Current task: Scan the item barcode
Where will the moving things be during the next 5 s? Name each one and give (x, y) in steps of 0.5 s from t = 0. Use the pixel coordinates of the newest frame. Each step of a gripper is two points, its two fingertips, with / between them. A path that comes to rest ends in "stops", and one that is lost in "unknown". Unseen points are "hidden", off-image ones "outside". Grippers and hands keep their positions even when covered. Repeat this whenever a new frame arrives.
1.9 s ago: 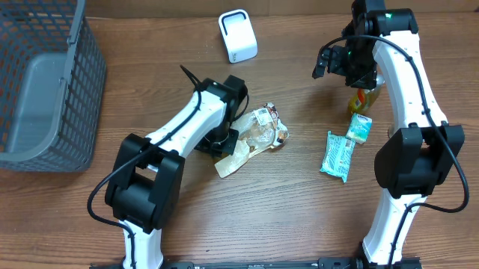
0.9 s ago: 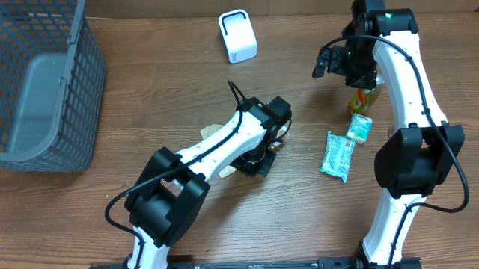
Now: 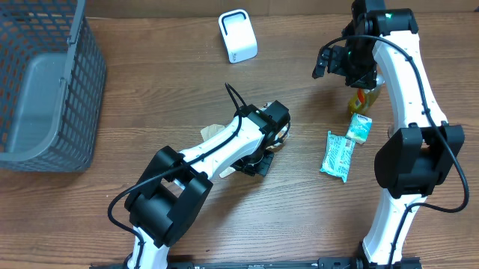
beige and brown snack pouch: (246, 140) (246, 140) (248, 127) (249, 122) stops
robot's left gripper: (248, 171)/(248, 171) (246, 174)/(246, 174) (228, 145)/(229, 145) (216, 135)/(216, 135) (235, 152)/(236, 152) (237, 153)/(238, 154) (235, 156)/(236, 156) (217, 131)/(235, 127) (213, 127)/(236, 117) (215, 134)/(237, 116) (217, 136)/(237, 117)

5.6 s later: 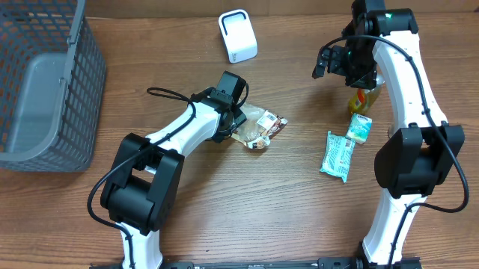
beige and brown snack pouch: (249, 122) (249, 123) (249, 124) (247, 125) (243, 132) (241, 139) (240, 147) (239, 147) (236, 145) (239, 134) (243, 114)
robot's left gripper: (222, 131)/(235, 120) (222, 130)/(235, 121) (223, 128)/(233, 122) (228, 125)/(228, 125) (227, 123)/(228, 123) (226, 131)/(226, 131) (215, 135)/(236, 132) (211, 134)/(236, 128) (220, 133)/(235, 129) (224, 123)/(233, 121) (228, 104)/(228, 103)

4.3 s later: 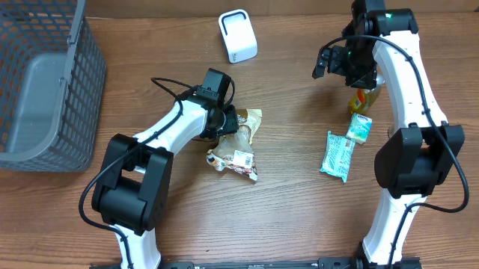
beige and brown snack pouch: (236, 144) (244, 120) (241, 106) (237, 85) (236, 46) hidden (238, 10) (241, 13) (242, 19) (242, 21) (246, 19)
robot's left gripper: (223, 130)/(233, 127) (224, 109)/(233, 107) (228, 99)/(228, 99) (227, 90)/(227, 90) (224, 32)/(224, 32) (220, 7)/(220, 7) outside outside (251, 12)/(251, 12) (254, 4)/(254, 4) (259, 16)/(259, 16)

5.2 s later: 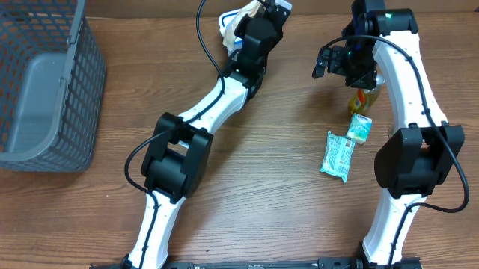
beige and brown snack pouch: (249, 19) (254, 23) (252, 29) (250, 33) (255, 24) (263, 12) (246, 92) (259, 137) (272, 165) (279, 184) (278, 188)
robot's left gripper: (261, 8)/(261, 8) (268, 14)/(268, 15) (269, 24)/(269, 24) (269, 34)/(269, 34) (261, 34)/(261, 34) (254, 21)/(254, 21) (242, 74)/(243, 74) (257, 117)/(258, 117) (276, 154)/(276, 154) (281, 169)/(285, 169) (271, 164)/(282, 164)

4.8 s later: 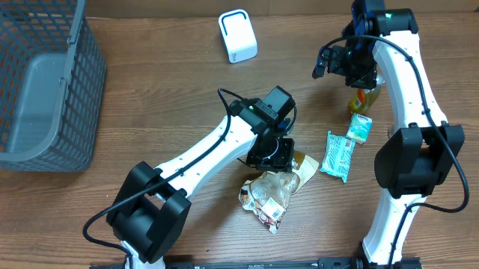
beige and brown snack pouch: (278, 188) (278, 188) (278, 188) (279, 188) (279, 188) (280, 186) (281, 185) (282, 187) (286, 180) (290, 167) (294, 154)
robot's left gripper: (278, 170)/(289, 170) (261, 156)/(267, 156) (243, 161)/(264, 171) (249, 172)/(272, 187) (253, 185)/(272, 193) (260, 173)/(275, 174) (254, 173)/(276, 175) (259, 183)/(276, 186) (267, 182)/(273, 183) (275, 153)/(285, 152) (267, 150)/(282, 149)

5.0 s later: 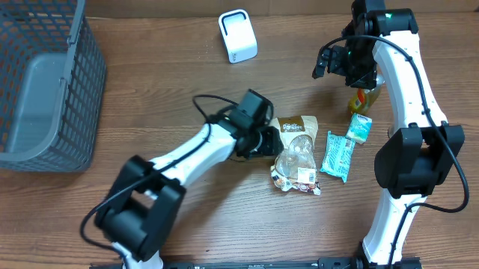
robot's left gripper: (267, 150)/(282, 149) (219, 116)/(236, 110) (183, 126)/(215, 112) stops
robot's right gripper: (316, 75)/(350, 85) (316, 75)/(350, 85) (316, 75)/(350, 85) (316, 75)/(350, 85) (316, 75)/(350, 85) (316, 75)/(350, 85) (315, 76)/(349, 85) (301, 63)/(339, 68) (317, 55)/(360, 60) (333, 82)/(379, 85) (340, 148)/(385, 151)

